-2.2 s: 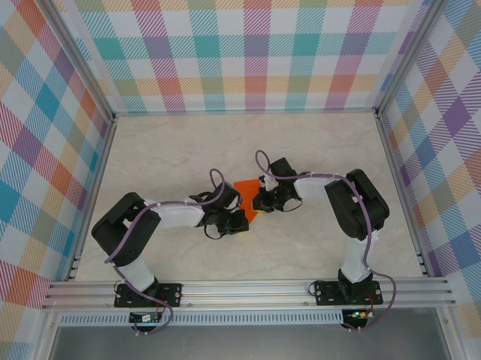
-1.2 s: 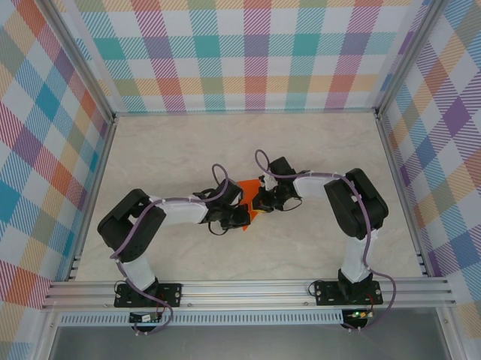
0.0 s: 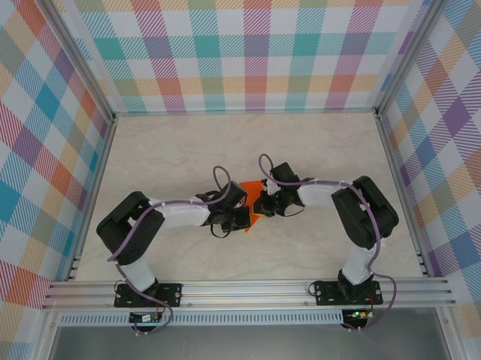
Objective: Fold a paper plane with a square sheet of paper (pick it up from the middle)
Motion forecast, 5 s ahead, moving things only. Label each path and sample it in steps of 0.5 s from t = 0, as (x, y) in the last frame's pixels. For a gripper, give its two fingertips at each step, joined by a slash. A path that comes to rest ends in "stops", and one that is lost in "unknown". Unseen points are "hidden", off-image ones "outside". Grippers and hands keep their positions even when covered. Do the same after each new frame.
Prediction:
orange folded paper: (253, 202) (254, 202) (254, 202) (254, 202) (254, 202) (254, 202) (255, 201) (256, 199) (256, 198) (257, 200) (259, 209)
robot's left gripper: (248, 225)/(248, 225) (245, 226)/(245, 226) (246, 222)/(247, 222) (248, 209)/(248, 209) (244, 211)/(244, 211) (244, 211)/(244, 211) (244, 211)/(244, 211) (239, 201)/(246, 201) (217, 197)/(235, 194) (215, 198)/(237, 194) (223, 205)/(242, 207)
robot's right gripper: (253, 213)/(253, 213) (260, 208)/(260, 208) (271, 196)/(275, 197) (267, 201)/(274, 206) (264, 207)/(269, 211) (261, 205)/(265, 208) (260, 206)/(262, 207) (265, 202)/(265, 202) (260, 194)/(260, 194) (262, 187)/(262, 187) (260, 200)/(260, 200)

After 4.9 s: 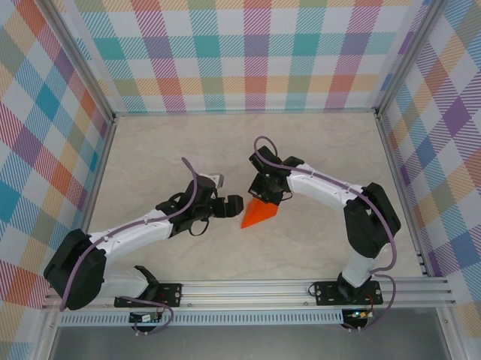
robot's left gripper: (220, 202)/(240, 202) (239, 208)/(254, 216) (243, 207)/(254, 215) (246, 211)/(252, 216) (248, 213)/(250, 215) (250, 218)/(252, 218) (252, 221)/(253, 221) (252, 222)/(253, 222) (252, 222)/(256, 223) (255, 222)/(257, 222) (248, 218)/(256, 219)
robot's right gripper: (259, 197)/(259, 197) (260, 201)/(260, 201) (259, 204)/(259, 204) (259, 204)/(259, 204) (253, 198)/(262, 205) (258, 192)/(273, 202) (259, 202)/(268, 207) (259, 207)/(267, 212) stops

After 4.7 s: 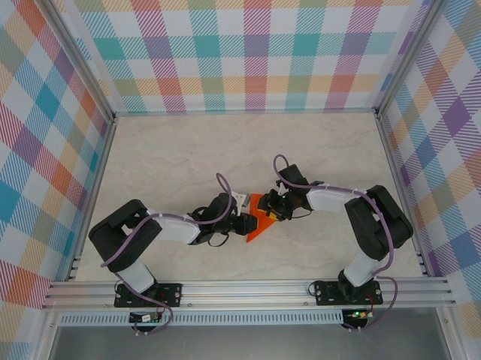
robot's left gripper: (254, 221)/(258, 222) (248, 218)/(256, 219) (256, 221)/(260, 220) (255, 219)/(257, 219) (254, 219)/(258, 219) (247, 215)/(252, 215) stops

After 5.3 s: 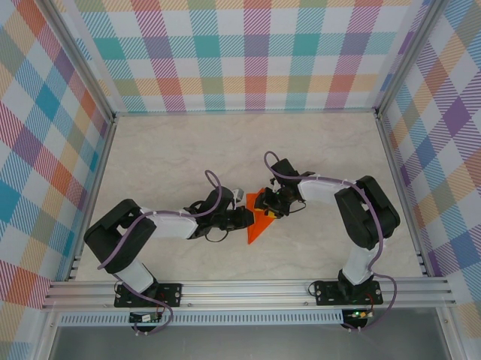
robot's right gripper: (257, 209)/(266, 214) (258, 210)/(267, 214) (258, 210)/(267, 214) (257, 212)/(267, 216) (256, 212)/(267, 217) (257, 212)/(267, 216) (257, 212)/(267, 217) (257, 213)/(267, 217) (256, 210)/(266, 214) (260, 202)/(263, 203) (256, 212)/(256, 212)

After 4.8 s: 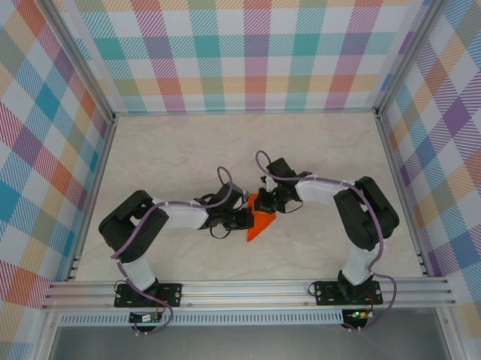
robot's left gripper: (253, 223)/(253, 223) (253, 224)/(253, 224) (254, 223)/(254, 223) (254, 224)/(254, 224) (254, 223)/(254, 223) (252, 223)/(252, 223) (252, 223)/(252, 223) (252, 222)/(252, 222) (250, 223)/(250, 223) (241, 225)/(249, 222) (247, 228)/(250, 227)
robot's right gripper: (255, 210)/(255, 210) (261, 208)/(261, 208) (271, 193)/(271, 193) (261, 201)/(261, 201) (280, 185)/(280, 185) (258, 202)/(258, 202) (272, 190)/(272, 190) (270, 188)/(270, 189) (258, 208)/(258, 208) stops

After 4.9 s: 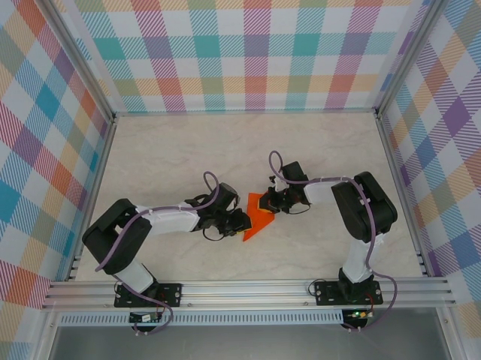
robot's left gripper: (246, 228)/(250, 227) (246, 231)/(247, 231) (244, 233)/(246, 232) (245, 228)/(248, 227) (248, 231)/(249, 230) (245, 235)/(246, 234) (246, 235)/(248, 235) (247, 238)/(248, 237) (246, 239)/(247, 238) (246, 237)/(247, 237) (245, 241)/(246, 240)

